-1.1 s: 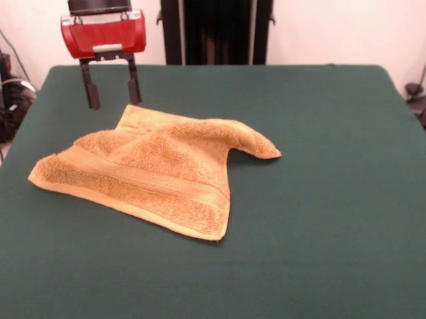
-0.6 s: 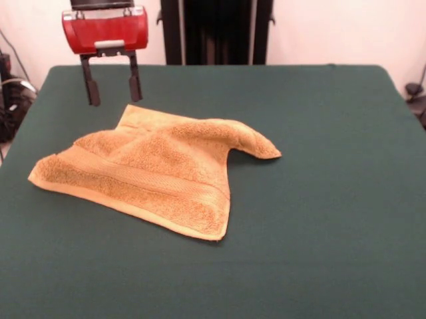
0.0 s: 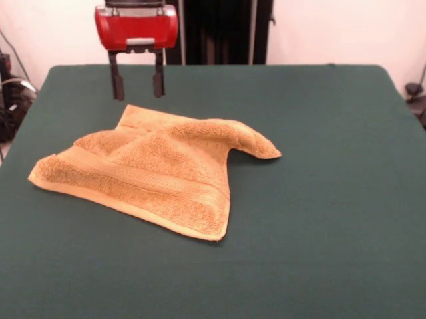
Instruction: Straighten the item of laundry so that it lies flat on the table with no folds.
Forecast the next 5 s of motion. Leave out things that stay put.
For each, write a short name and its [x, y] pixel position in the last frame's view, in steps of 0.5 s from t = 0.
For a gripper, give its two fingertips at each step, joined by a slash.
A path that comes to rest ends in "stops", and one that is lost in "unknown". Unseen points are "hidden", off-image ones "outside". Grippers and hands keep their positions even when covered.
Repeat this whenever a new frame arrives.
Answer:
orange towel: [158, 166] [158, 166] [158, 166] [158, 166] [158, 166] [158, 166] [158, 166] [159, 166] [159, 165] [159, 165] [158, 155]
red robot gripper: [120, 100]/[160, 96] [131, 110]/[167, 107] [139, 122]/[172, 119] [148, 127]/[178, 124] [149, 130]/[178, 126] [149, 130]/[178, 126] [149, 130]/[178, 126] [150, 129]/[178, 126] [155, 128]/[172, 126] [157, 127]/[169, 125] [154, 101]/[165, 100]

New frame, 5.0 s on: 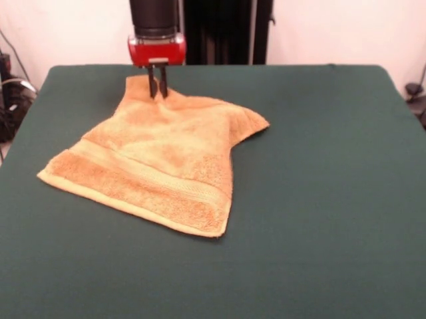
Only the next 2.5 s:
orange towel: [158, 154] [156, 133] [154, 128] [157, 131] stops
red robot gripper: [153, 98]/[164, 98] [149, 71]/[160, 70] [145, 66]/[160, 66] [141, 68]/[169, 67] [151, 71]/[177, 69] [178, 78]/[205, 74]

